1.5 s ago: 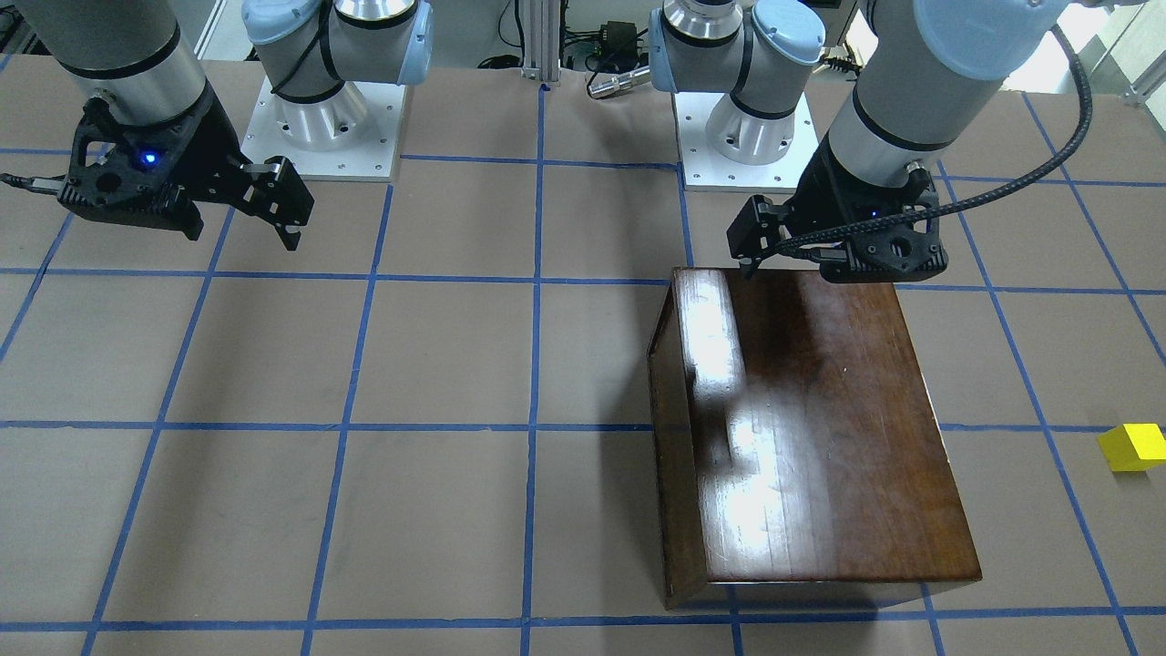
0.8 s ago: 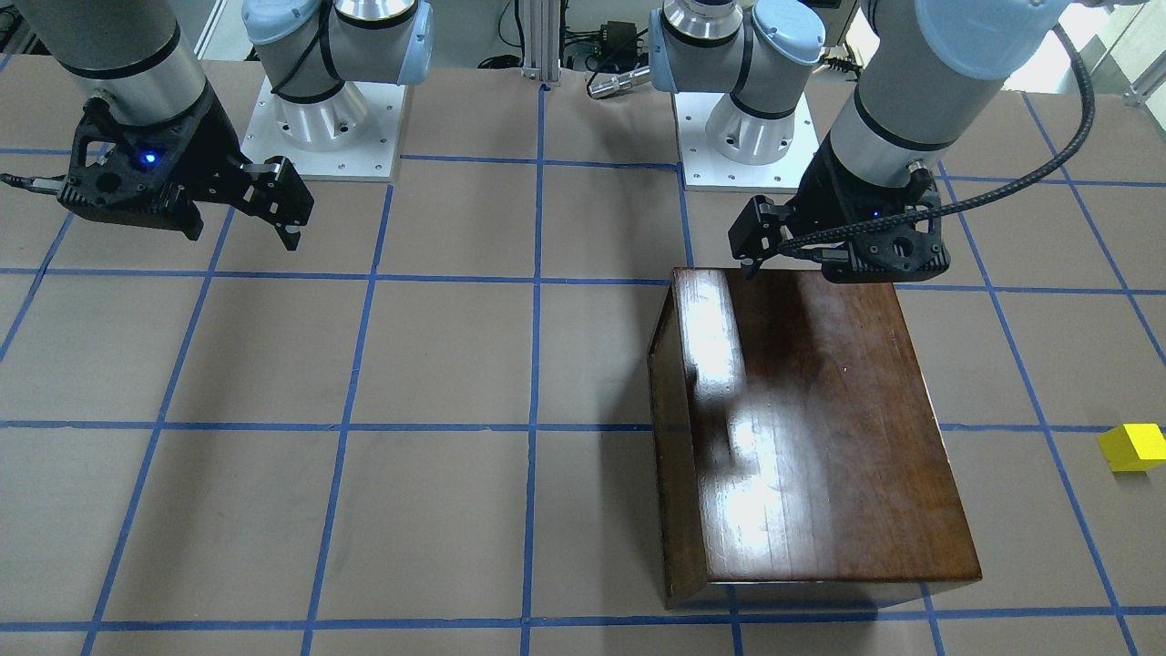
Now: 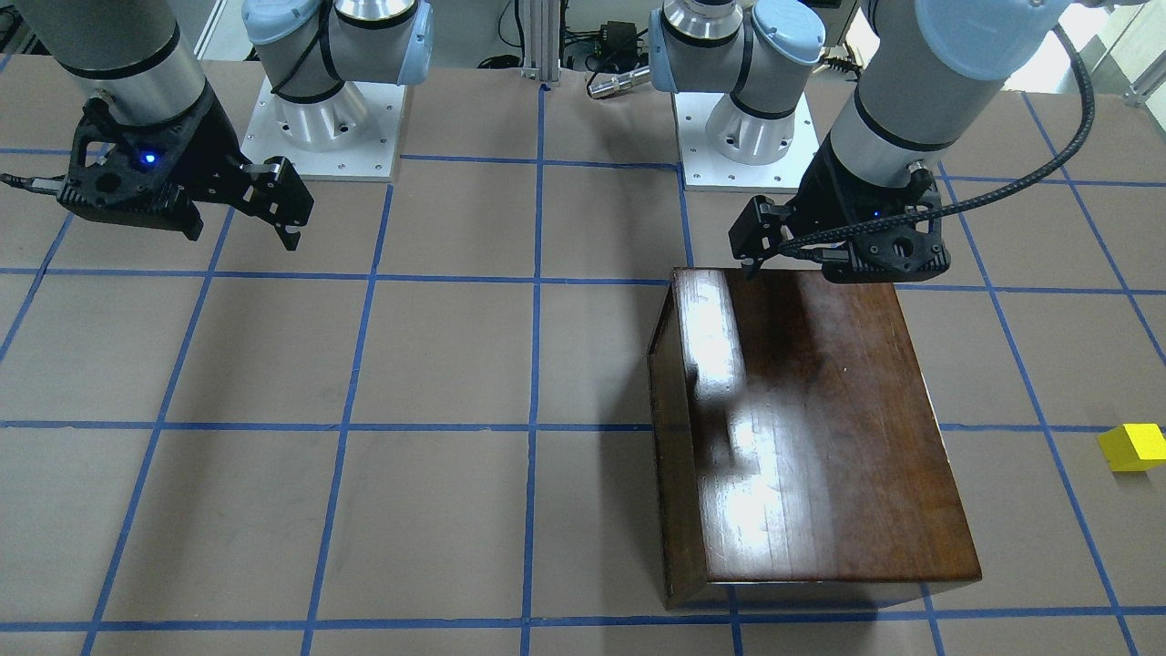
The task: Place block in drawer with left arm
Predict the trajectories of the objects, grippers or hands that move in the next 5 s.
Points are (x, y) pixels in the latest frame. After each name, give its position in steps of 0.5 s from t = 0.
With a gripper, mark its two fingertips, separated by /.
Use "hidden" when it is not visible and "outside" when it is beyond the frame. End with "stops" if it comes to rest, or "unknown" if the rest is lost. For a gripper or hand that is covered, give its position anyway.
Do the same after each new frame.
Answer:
robot's left gripper: (831, 270)/(749, 273) (833, 271)/(751, 274) (838, 272)/(755, 275) (868, 274)/(787, 281) (928, 282)/(844, 288) (1011, 302)/(930, 301) (1055, 349)/(983, 341) (1057, 395)/(996, 380) (1030, 421)/(976, 411) (1002, 437)/(955, 434) (981, 441)/(935, 433)

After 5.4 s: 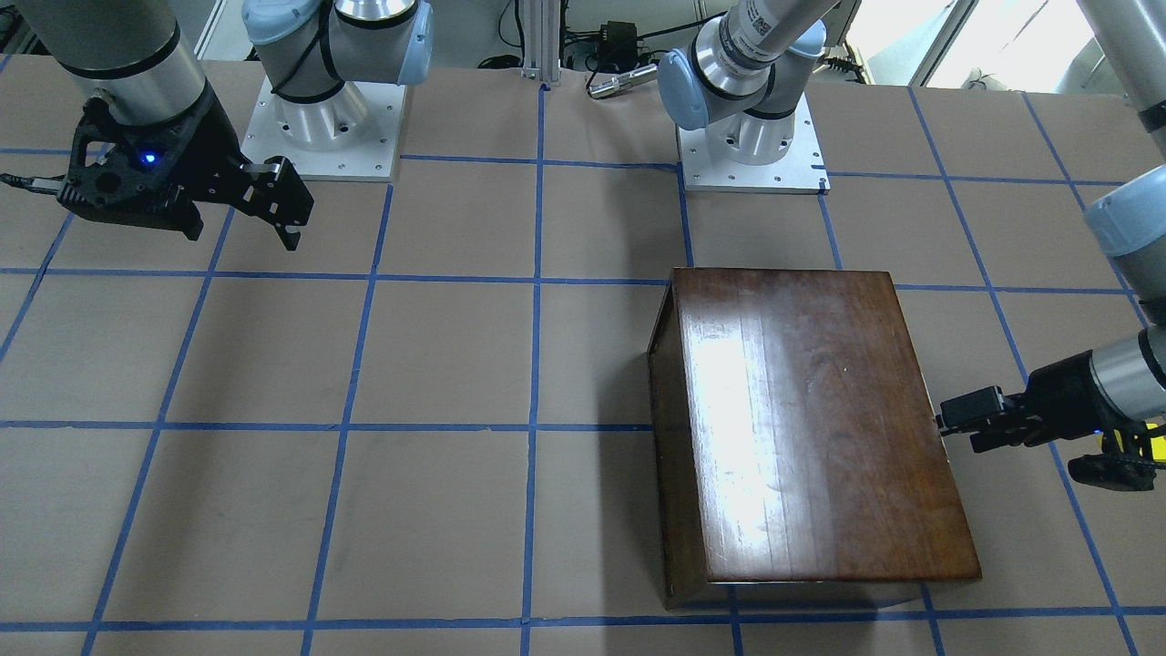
wooden drawer with white handle: hidden hidden hidden hidden (834, 430) (840, 430) (845, 430) (849, 430) (856, 430) (862, 430) (873, 431)
robot's left gripper: (969, 444)/(921, 433) (963, 445)/(914, 433) (965, 449)/(915, 436) (965, 451)/(915, 437) (973, 456)/(921, 442) (986, 459)/(933, 446) (990, 460)/(937, 446) (997, 459)/(943, 444) (1009, 460)/(954, 445) (1015, 462)/(959, 447) (1032, 469)/(974, 453)

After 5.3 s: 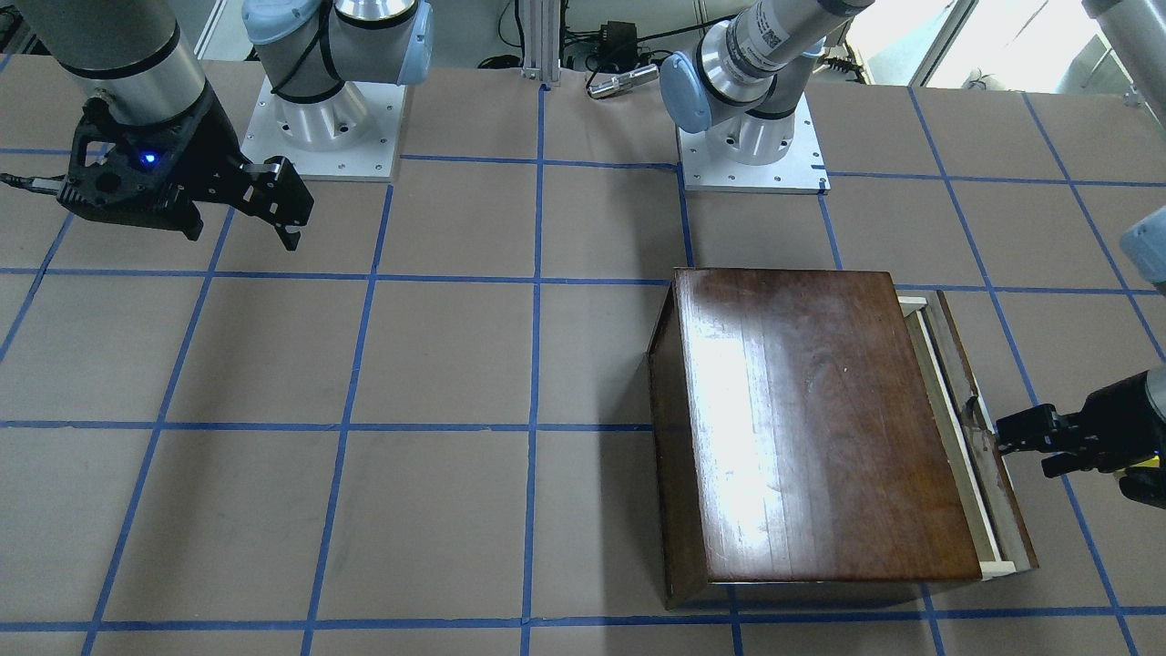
wooden drawer with white handle: (880, 432) (888, 433) (896, 433) (904, 434) (912, 435) (920, 436) (925, 436) (930, 437) (936, 437) stops
robot's left gripper: (1040, 469)/(982, 453) (1054, 473)/(995, 456) (1064, 477)/(1004, 460) (1075, 480)/(1013, 463) (1086, 480)/(1024, 462) (1092, 480)/(1030, 462) (1104, 484)/(1041, 465) (1111, 489)/(1047, 470) (1115, 489)/(1051, 469) (1123, 490)/(1058, 469) (1133, 486)/(1067, 466)

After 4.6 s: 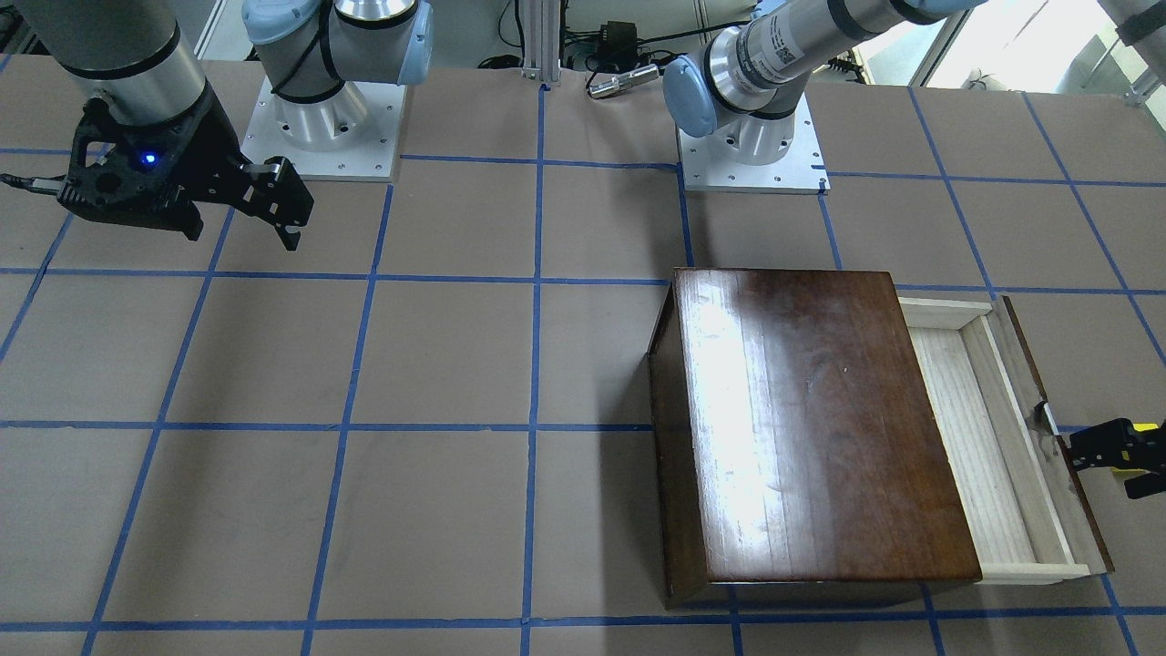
yellow block: (1133, 446) (1133, 446) (1133, 446) (1133, 446) (1133, 446) (1132, 446) (1130, 446) (1128, 446) (1142, 443) (1157, 438) (1141, 429)
robot's left gripper: (1124, 490)/(1059, 469) (1136, 485)/(1069, 465) outside/(1122, 451) outside/(1144, 440) outside/(1144, 433) outside/(1124, 442) (1159, 448)/(1105, 447) (1149, 451)/(1103, 451) (1149, 453)/(1117, 452) outside/(1150, 442) outside

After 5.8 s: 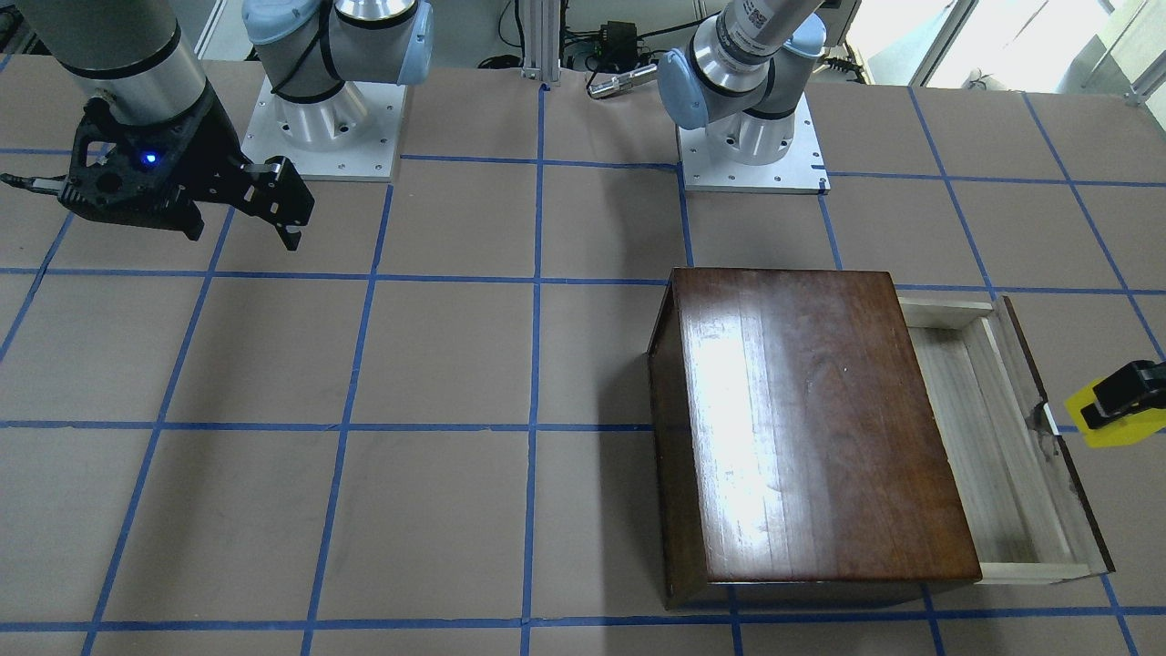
yellow block: (1113, 414) (1043, 425) (992, 432) (979, 432) (970, 432) stops
robot's left gripper: (1132, 418)/(1089, 420) (1034, 429)/(997, 431) (1000, 439)/(964, 441) (982, 438)/(948, 439) (993, 432)/(943, 435) (1034, 404)/(971, 410) (1047, 359)/(967, 361) (920, 334)/(832, 329) (849, 295)/(764, 286) (838, 263)/(755, 256) (837, 254)/(756, 253)

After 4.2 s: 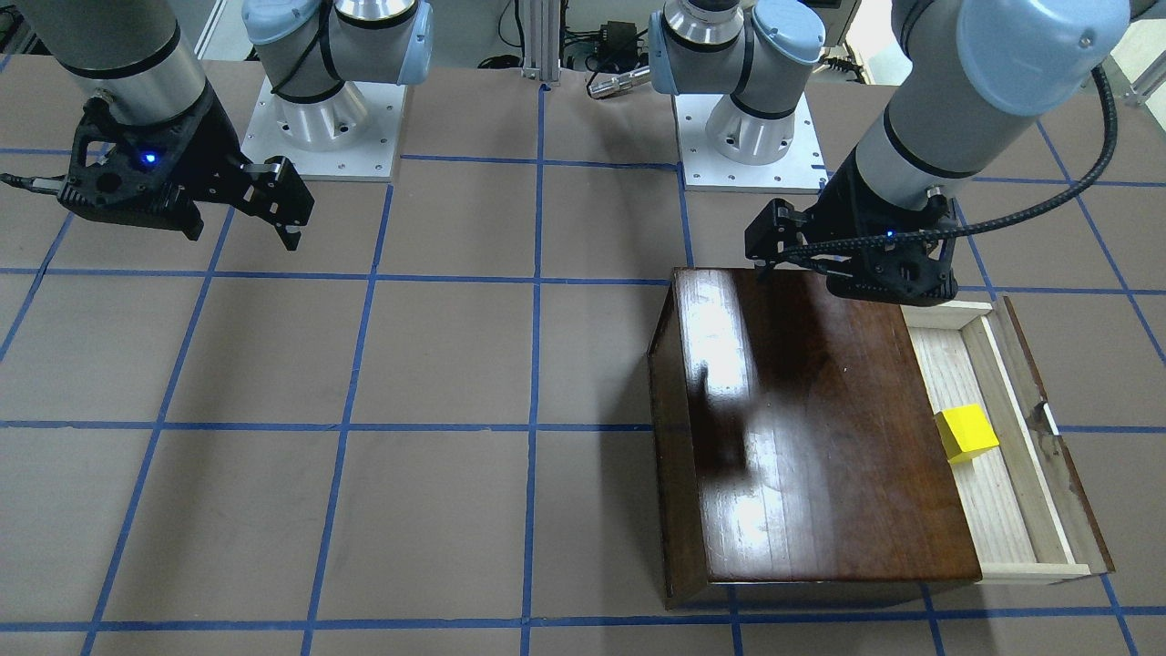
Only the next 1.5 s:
robot's left gripper: (845, 283)/(760, 274) (834, 255)/(752, 250) stops

